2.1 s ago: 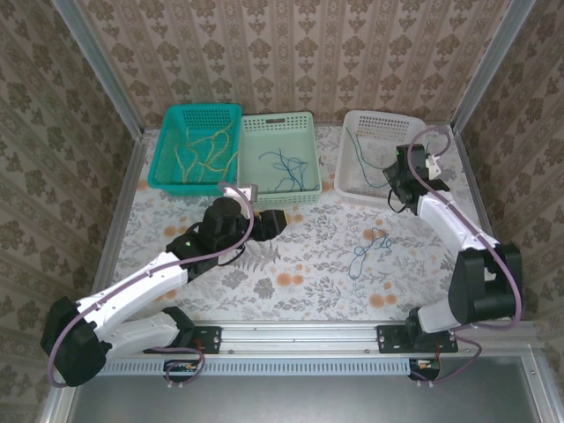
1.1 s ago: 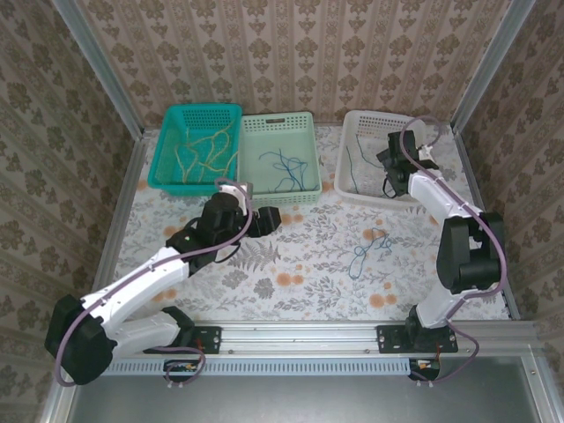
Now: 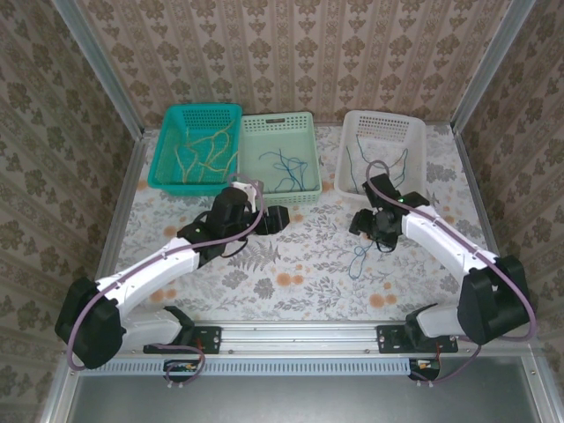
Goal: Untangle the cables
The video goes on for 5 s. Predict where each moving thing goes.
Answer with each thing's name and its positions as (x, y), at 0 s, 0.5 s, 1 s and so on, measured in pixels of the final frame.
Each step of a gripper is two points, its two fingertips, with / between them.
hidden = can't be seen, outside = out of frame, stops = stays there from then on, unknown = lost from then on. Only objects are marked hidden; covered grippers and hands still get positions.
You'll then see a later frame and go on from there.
blue cable: (368, 251) (367, 252) (358, 245) (343, 231) (329, 217) (326, 206) (316, 189) (302, 179) (288, 170) (280, 168) (282, 175)
robot's left gripper: (266, 214)/(286, 213) (266, 213)/(287, 213) (267, 214)/(287, 213) (306, 212)/(322, 224) (323, 219)/(336, 234) (326, 212)/(335, 220) (316, 206)/(319, 209) (300, 203)/(306, 207) (256, 190)/(282, 201) (233, 191)/(263, 199) (222, 195)/(253, 200)
robot's right gripper: (357, 231)/(378, 239) (350, 246)/(367, 253) (354, 246)/(354, 247) (343, 209)/(343, 209) (342, 194)/(343, 194) (338, 180)/(338, 181) (332, 166)/(333, 167) (333, 157)/(333, 157) (296, 125)/(296, 125) (269, 139)/(270, 139) (266, 155)/(292, 163)

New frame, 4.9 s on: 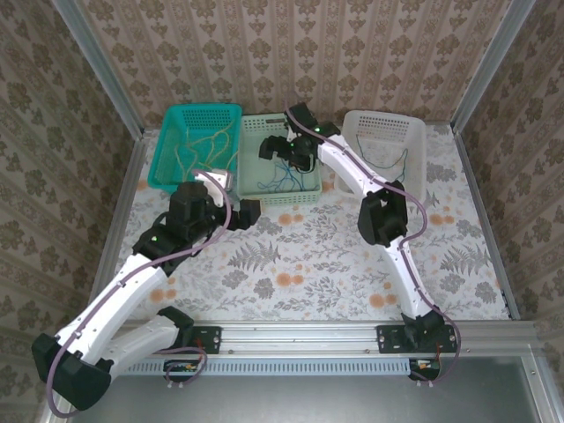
robot's left gripper: (225, 194)/(256, 201) (214, 197)/(245, 198) (226, 198)/(253, 197) (245, 200)/(266, 201) (263, 195)/(283, 197) (273, 175)/(290, 177) (285, 168)/(285, 168) (279, 154)/(279, 154) (262, 163)/(288, 165) (194, 173)/(228, 172) (162, 210)/(194, 209)
robot's right gripper: (264, 157)/(290, 165) (277, 142)/(307, 145) (263, 178)/(292, 172) (267, 179)/(295, 179) (263, 143)/(289, 154) (263, 134)/(284, 151) (275, 131)/(295, 149) (292, 146)/(314, 163) (307, 162)/(332, 173) (362, 205)/(395, 201) (382, 202)/(413, 204)

